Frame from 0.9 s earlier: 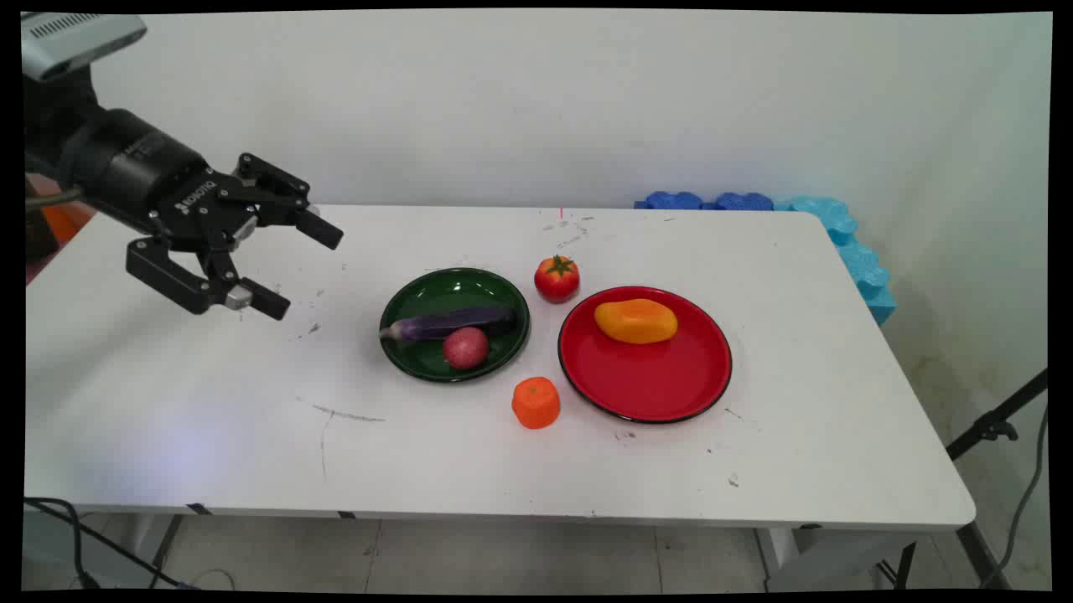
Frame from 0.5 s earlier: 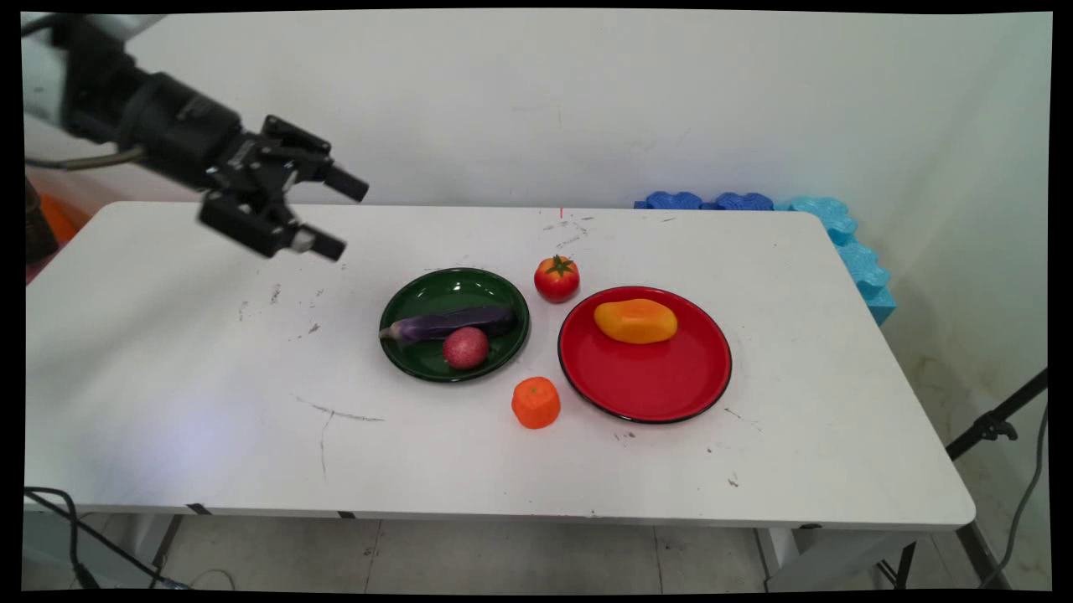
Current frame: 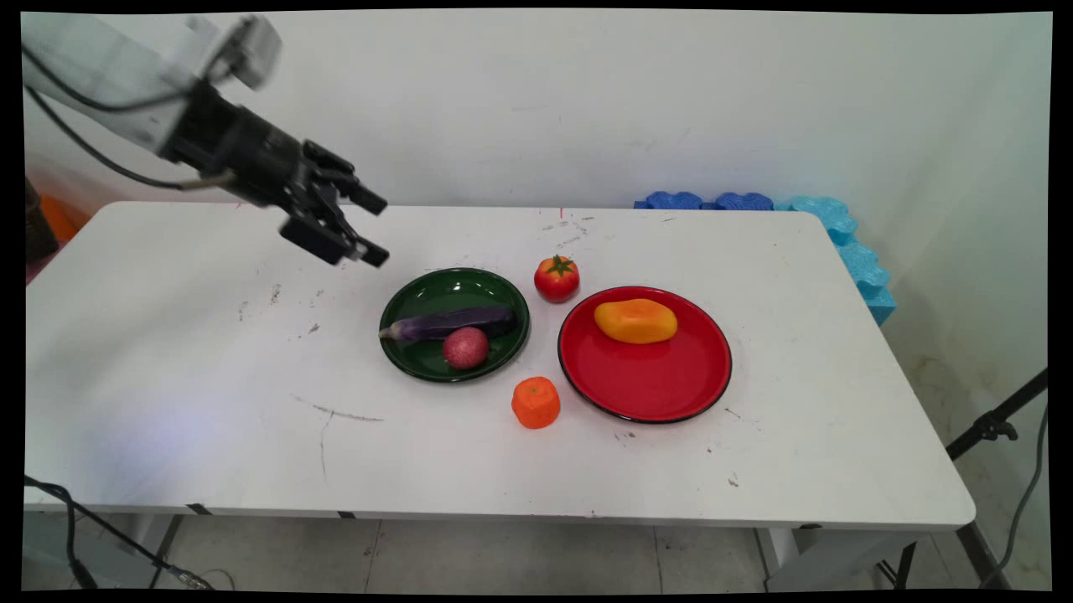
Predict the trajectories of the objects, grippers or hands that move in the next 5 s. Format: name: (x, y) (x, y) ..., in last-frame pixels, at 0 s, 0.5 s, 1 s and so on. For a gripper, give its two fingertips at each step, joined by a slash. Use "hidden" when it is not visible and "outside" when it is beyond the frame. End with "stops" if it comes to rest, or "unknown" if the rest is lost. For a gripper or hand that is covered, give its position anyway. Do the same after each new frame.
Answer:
purple eggplant: (449, 323) (449, 323) (449, 323) (449, 323) (451, 323) (464, 304) (476, 285) (488, 287) (495, 375) (505, 431) (514, 452)
black robot gripper: (384, 260)/(382, 208) (393, 291)/(399, 247) (409, 322)/(421, 273) (425, 338)/(440, 294) (438, 337)/(448, 313) (449, 318)/(459, 293) (460, 298)/(470, 274) (471, 300)/(481, 275) (478, 386)/(490, 360) (487, 441)/(498, 414) (495, 462)/(505, 435)

